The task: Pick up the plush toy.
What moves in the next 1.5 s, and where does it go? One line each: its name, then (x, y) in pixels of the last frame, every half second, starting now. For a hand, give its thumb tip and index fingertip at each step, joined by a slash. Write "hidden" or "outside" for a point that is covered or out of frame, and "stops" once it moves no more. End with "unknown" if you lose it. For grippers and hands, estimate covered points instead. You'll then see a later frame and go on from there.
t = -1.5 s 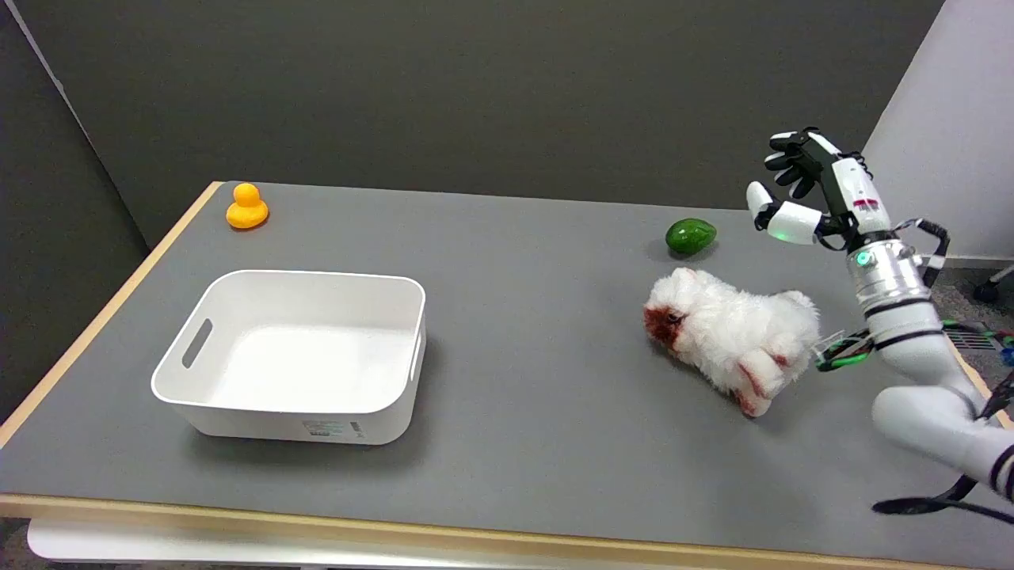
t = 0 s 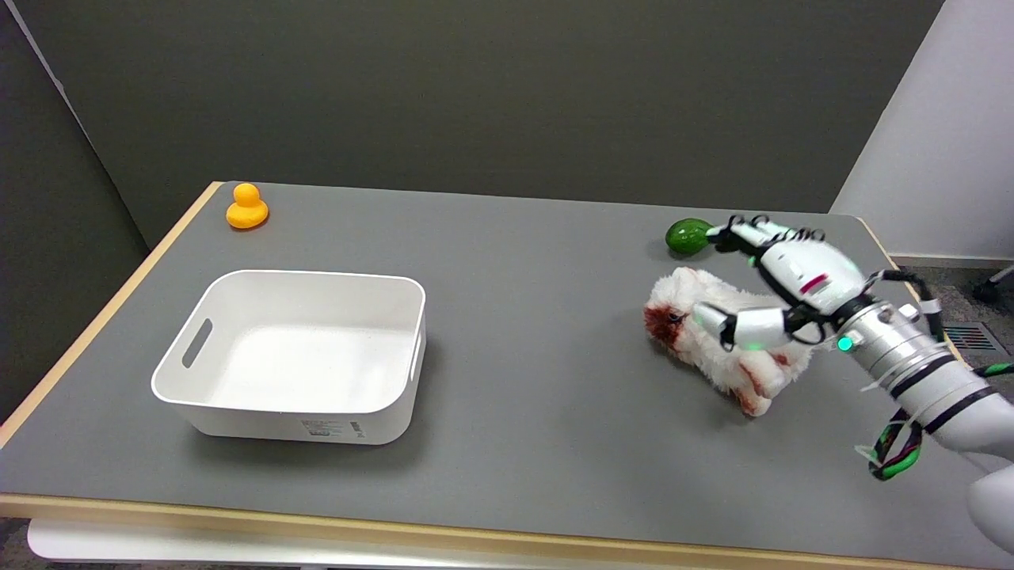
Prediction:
robot hand: (699, 312)/(710, 236) (689, 341)/(706, 259) (691, 354)/(709, 278) (696, 364)/(711, 290)

